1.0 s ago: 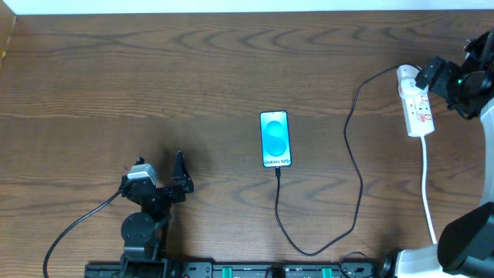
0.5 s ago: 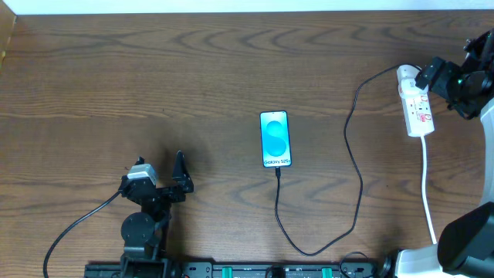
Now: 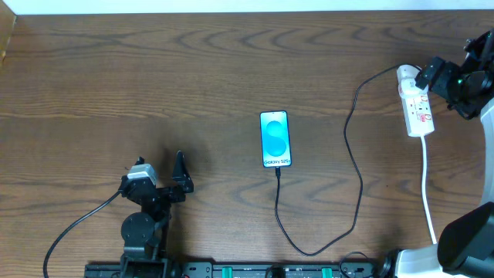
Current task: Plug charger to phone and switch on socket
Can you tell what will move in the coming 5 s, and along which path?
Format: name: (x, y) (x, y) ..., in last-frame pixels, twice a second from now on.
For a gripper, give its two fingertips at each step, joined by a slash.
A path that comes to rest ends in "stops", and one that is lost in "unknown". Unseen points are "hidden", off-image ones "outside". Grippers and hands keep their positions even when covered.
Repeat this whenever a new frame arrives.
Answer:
right gripper: (417, 84)/(421, 87) (417, 84)/(421, 87) (417, 84)/(421, 87) (417, 84)/(421, 87) (416, 83)/(420, 86) (413, 83)/(418, 86) (402, 97)/(412, 99) (400, 117)/(429, 121) (398, 137)/(445, 143) (392, 148)/(442, 151) (390, 150)/(438, 155)

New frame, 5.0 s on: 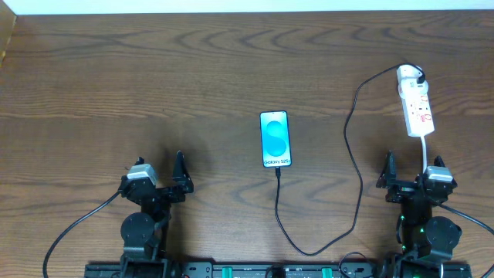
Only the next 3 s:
right gripper: (390, 150)/(438, 155) (384, 150)/(432, 154) (379, 150)/(427, 153) stops

